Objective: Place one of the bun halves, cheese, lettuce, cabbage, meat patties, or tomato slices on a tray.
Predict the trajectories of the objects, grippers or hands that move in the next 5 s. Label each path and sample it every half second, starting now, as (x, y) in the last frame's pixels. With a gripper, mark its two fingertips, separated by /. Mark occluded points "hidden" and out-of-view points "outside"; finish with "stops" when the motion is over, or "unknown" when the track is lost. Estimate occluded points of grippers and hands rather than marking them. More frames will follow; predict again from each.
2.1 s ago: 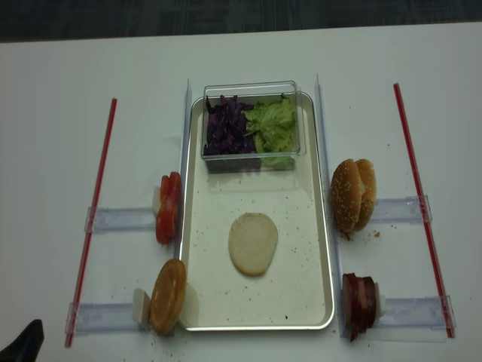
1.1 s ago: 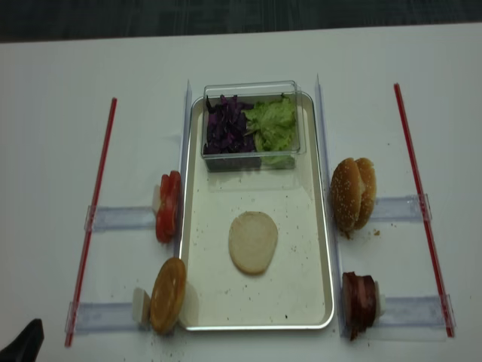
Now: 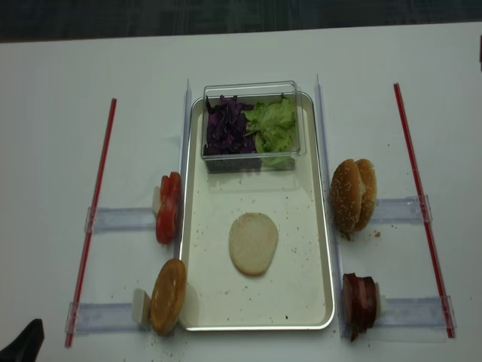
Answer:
right gripper: outside (439, 49)/(480, 46) (414, 76)/(454, 74) (398, 96)/(437, 95) (398, 97)/(437, 95) (384, 104)/(424, 100) (344, 117)/(382, 109) (300, 112)/(337, 98) (265, 124)/(300, 106) (255, 132)/(289, 114) (256, 130)/(288, 112)

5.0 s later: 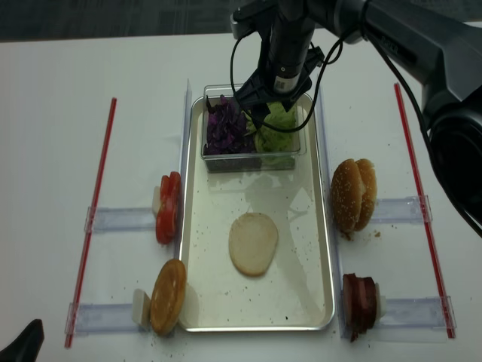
right gripper: (256, 130)/(288, 112) (260, 136)/(286, 123) (261, 141)/(285, 127) (260, 140)/(284, 126) (263, 138)/(286, 125) (266, 145)/(285, 132) (269, 139)/(281, 130) (272, 132)/(278, 128) (274, 129)/(279, 126) (274, 129)/(279, 126) (274, 121)/(279, 117)

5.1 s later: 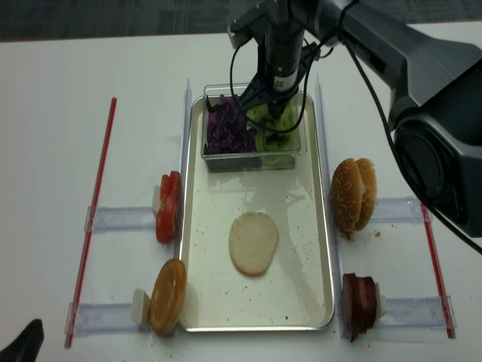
green lettuce leaf: (272, 117) (269, 103) (267, 93) (263, 93) (259, 84) (257, 98) (256, 156) (254, 221) (255, 237) stops
right gripper: (274, 118)/(279, 115) (270, 97)/(275, 94) (267, 84)/(273, 81) (262, 87)/(267, 84) (260, 75)/(265, 72) (258, 93)/(264, 90) (255, 148)/(261, 144) (251, 209)/(257, 206) (252, 227)/(258, 223) (252, 234)/(258, 230) (251, 234)/(257, 230)

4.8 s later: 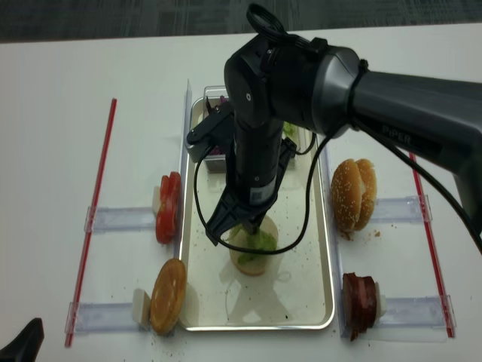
right gripper: (251, 234)/(257, 230) (251, 234)/(257, 231) (251, 235)/(257, 231) (251, 237)/(258, 231) (246, 244)/(262, 230) (242, 251)/(266, 229) (236, 264)/(272, 224) (235, 267)/(275, 221) (216, 235)/(257, 187) (208, 204)/(251, 152) (212, 201)/(253, 149)

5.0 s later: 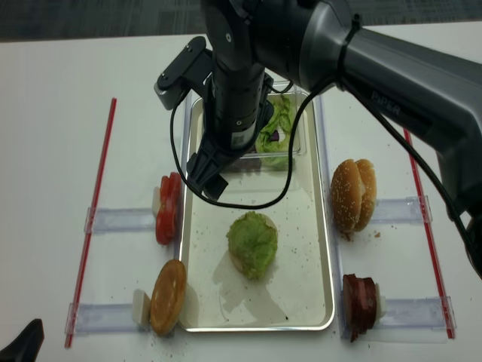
right gripper: (212, 201)/(253, 149) (240, 165)/(280, 121) (306, 108)/(342, 83) (374, 75)/(415, 61) (408, 68)/(452, 60) (422, 65)/(467, 59) (425, 63)/(471, 58) outside outside outside outside

